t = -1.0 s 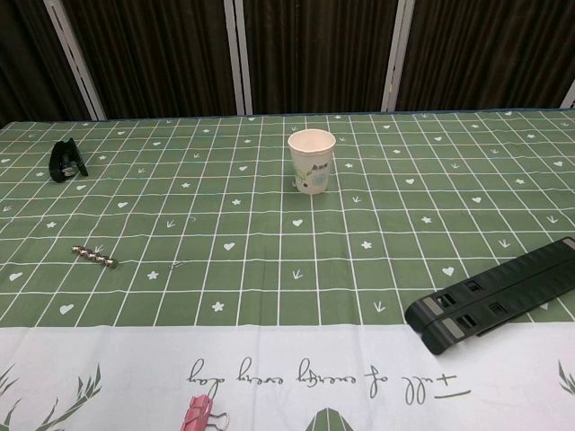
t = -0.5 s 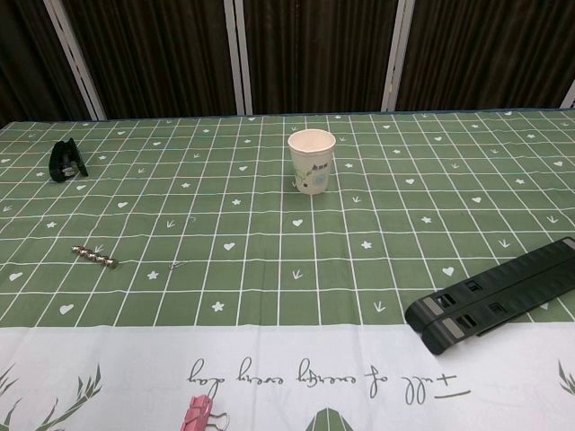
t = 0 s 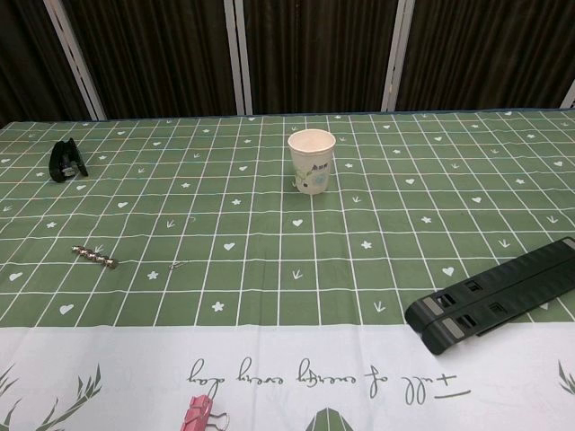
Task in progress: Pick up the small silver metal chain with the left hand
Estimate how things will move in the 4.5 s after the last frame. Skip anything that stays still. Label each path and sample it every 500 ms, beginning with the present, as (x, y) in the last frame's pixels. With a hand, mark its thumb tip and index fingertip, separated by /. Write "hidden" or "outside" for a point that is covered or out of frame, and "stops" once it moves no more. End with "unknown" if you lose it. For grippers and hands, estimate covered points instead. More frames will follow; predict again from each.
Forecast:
small silver metal chain: (94, 257) (94, 257) (94, 257) (94, 257) (94, 257) (99, 249) (104, 214) (126, 186) (142, 195) (150, 211)
left robot hand: outside (21, 239)/(40, 222) (37, 250)/(49, 235) (58, 249)/(65, 238) (75, 254)/(80, 244) (78, 249)/(80, 242) (82, 212)/(86, 204) (107, 172)/(112, 165) (132, 174)/(137, 169) (145, 190)/(150, 186)

